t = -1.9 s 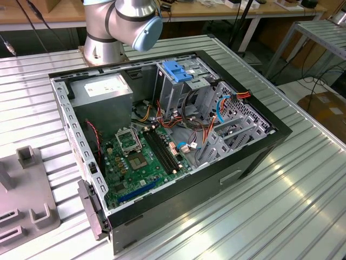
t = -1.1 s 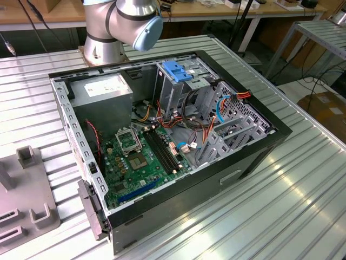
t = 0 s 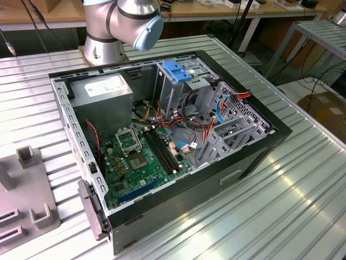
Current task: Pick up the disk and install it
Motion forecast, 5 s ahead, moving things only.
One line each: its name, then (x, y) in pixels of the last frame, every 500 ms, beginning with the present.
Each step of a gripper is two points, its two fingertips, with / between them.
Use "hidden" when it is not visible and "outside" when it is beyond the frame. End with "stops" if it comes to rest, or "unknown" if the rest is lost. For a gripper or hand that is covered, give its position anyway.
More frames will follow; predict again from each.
hard disk in blue caddy: hidden hidden hidden (0, 42) (0, 42) (0, 41) (0, 40) (0, 39) (0, 38) (1, 37) (7, 37)

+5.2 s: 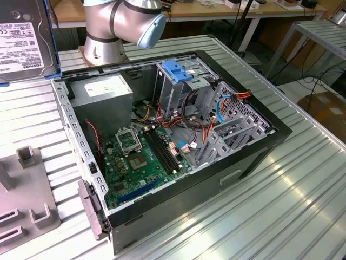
hard disk in blue caddy: (9, 36) (18, 35) (26, 34) (34, 34) (42, 33) (51, 32) (60, 32) (68, 31) (76, 30) (85, 29) (94, 29)
gripper: outside outside outside (4, 3)/(8, 13) (14, 3)/(17, 12) (24, 2)/(29, 12) (35, 2)/(39, 11) (44, 1)/(49, 11) (53, 1)/(58, 10) (64, 1)/(69, 10) (74, 0)/(80, 9)

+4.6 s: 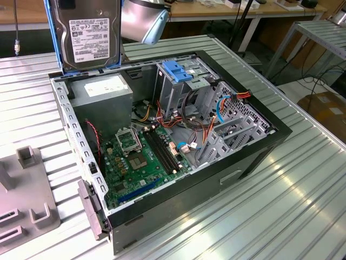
hard disk in blue caddy: (86, 29) (95, 29) (103, 29) (109, 29) (116, 29) (122, 30) (128, 30) (135, 31) (141, 32) (147, 33) (149, 33)
gripper: (66, 1)/(72, 10) (77, 0)/(82, 9) (85, 0)/(91, 9) outside/(101, 8) outside/(108, 8) (105, 1)/(111, 10) (110, 4)/(116, 13) (120, 7)/(127, 16) (128, 9)/(135, 17) (131, 9)/(139, 18) (132, 10)/(140, 19)

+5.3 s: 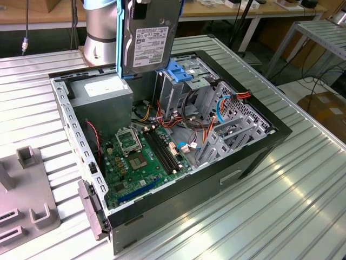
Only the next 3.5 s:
hard disk in blue caddy: (149, 34) (150, 34) (151, 36) (152, 37) (153, 38) (154, 39) stops
gripper: (132, 10)/(140, 19) (133, 11)/(141, 19) (134, 12)/(141, 20) (135, 13)/(142, 21) (136, 14)/(144, 23) (137, 15)/(145, 24) stops

